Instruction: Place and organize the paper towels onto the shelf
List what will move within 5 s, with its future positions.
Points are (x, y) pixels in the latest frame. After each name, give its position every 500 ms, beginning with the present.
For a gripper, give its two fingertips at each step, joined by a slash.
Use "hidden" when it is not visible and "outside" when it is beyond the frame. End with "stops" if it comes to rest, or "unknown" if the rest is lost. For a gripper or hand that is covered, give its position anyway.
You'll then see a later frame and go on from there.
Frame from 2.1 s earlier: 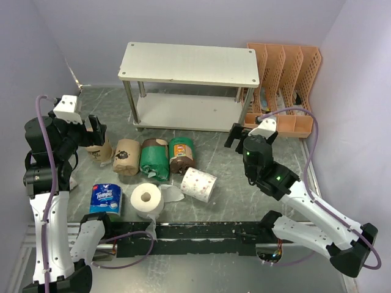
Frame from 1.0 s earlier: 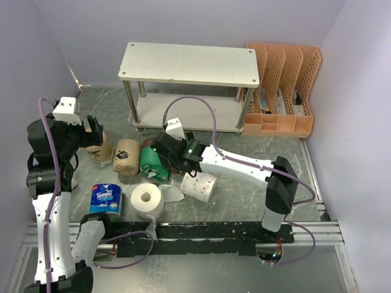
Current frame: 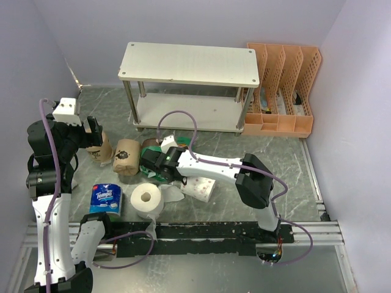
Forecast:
white roll with dotted floral print: (199, 185) (199, 186) (200, 188) (206, 178) (214, 160) (216, 129) (218, 102) (219, 105) stops
robot's right gripper: (178, 174)/(193, 168) (182, 177)/(197, 170) (190, 174)/(192, 173) (205, 164)/(208, 164) (220, 150)/(223, 151) (224, 123)/(226, 124) (227, 97)/(229, 99) (224, 97)/(233, 104) (189, 112)/(210, 110) (180, 133)/(195, 121) (192, 166)/(203, 152)

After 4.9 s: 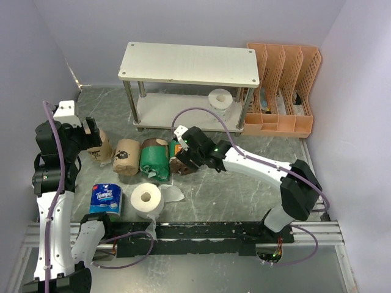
green wrapped roll with brown crumpled top: (182, 156) (182, 156) (181, 155) (188, 142) (221, 88) (233, 62) (255, 41) (253, 44) (251, 49) stops
robot's left gripper: (74, 131)/(98, 129) (75, 132)/(99, 130) (76, 132)/(100, 131) (76, 132)/(100, 131) (77, 132)/(101, 131) (80, 133)/(103, 131) stops
robot's right gripper: (191, 163)/(203, 149) (186, 170)/(197, 155) (186, 162)/(188, 158) (191, 155)/(192, 154) (217, 100)/(218, 100) (227, 68)/(227, 69) (252, 43)/(251, 44) (249, 45)/(248, 47) (244, 21)/(235, 47) (162, 108)/(185, 109) (163, 189)/(180, 174)

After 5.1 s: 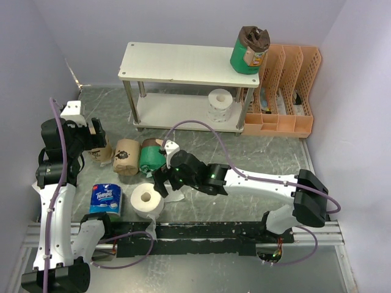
plain white roll with loose sheet: (147, 201) (147, 201) (147, 201) (147, 201) (147, 201) (146, 199) (157, 186) (177, 152) (188, 111) (188, 103) (199, 105)
robot's right gripper: (155, 188)/(172, 173) (143, 187)/(159, 178) (145, 190)/(160, 181) (145, 190)/(155, 185) (147, 193)/(162, 185) (150, 192)/(153, 190) (165, 184)/(170, 184) (186, 153)/(191, 157) (197, 101)/(201, 105) (194, 100)/(197, 104) (203, 105)/(206, 110)

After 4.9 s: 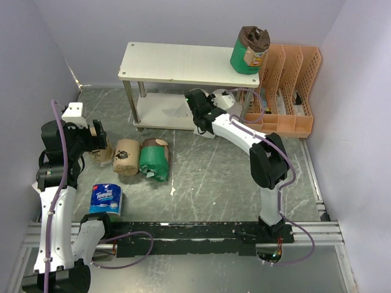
green wrapped roll with brown base: (155, 159) (155, 159) (155, 159) (155, 159) (155, 159) (152, 157) (152, 155) (156, 149) (159, 135) (193, 43) (208, 44)
robot's right gripper: (202, 105)/(205, 110) (204, 101)/(214, 114) (164, 132)/(185, 134) (158, 161)/(175, 145) (152, 170)/(162, 153) (149, 160)/(153, 153) (154, 156)/(155, 155) (167, 137)/(168, 137) (169, 140)/(170, 141) (205, 55)/(205, 56) (215, 53)/(215, 55)

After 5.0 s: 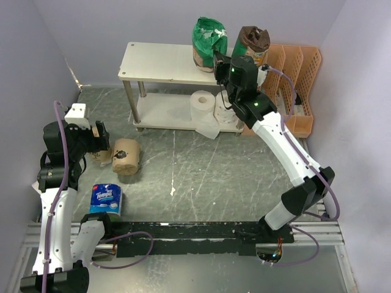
kraft paper wrapped roll: (126, 157) (126, 157) (126, 157) (126, 157) (126, 157) (126, 157) (125, 156) (123, 155) (134, 174) (145, 202) (146, 206)
robot's left gripper: (86, 133)/(109, 133) (87, 133)/(109, 134) (87, 133)/(110, 134) (89, 133)/(111, 135) (94, 134)/(115, 137) (93, 134)/(114, 137) (66, 134)/(91, 130) (66, 134)/(91, 130) (66, 133)/(91, 130) stops
robot's right gripper: (215, 54)/(215, 55) (220, 51)/(220, 56) (220, 33)/(223, 55) (173, 122)/(194, 119) (150, 161)/(166, 143) (133, 171)/(144, 151) (125, 171)/(133, 154) (131, 163)/(131, 163) (128, 160)/(128, 160) (121, 158)/(135, 151) (134, 187)/(153, 171)

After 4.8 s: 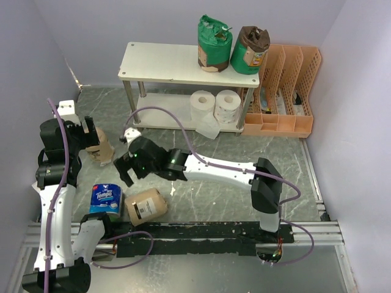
green wrapped roll with brown base: (214, 44) (214, 44) (214, 44) (214, 44) (214, 44) (214, 44) (214, 44) (214, 44) (219, 41) stops
kraft paper wrapped roll: (146, 206) (146, 206) (146, 206) (146, 206) (144, 207) (142, 208) (139, 151) (156, 82) (184, 48) (193, 47) (193, 51)
robot's left gripper: (68, 133)/(93, 130) (70, 133)/(94, 130) (72, 132)/(96, 130) (72, 133)/(97, 131) (73, 133)/(97, 132) (74, 133)/(98, 132) stops
robot's right gripper: (122, 177)/(141, 162) (160, 192)/(181, 183) (143, 185)/(161, 184) (147, 191)/(165, 191) (144, 196)/(156, 196) (147, 200)/(148, 200) (137, 153)/(139, 152) (150, 78)/(151, 76) (185, 42)/(186, 41) (182, 51)/(184, 50) (178, 61)/(185, 54)

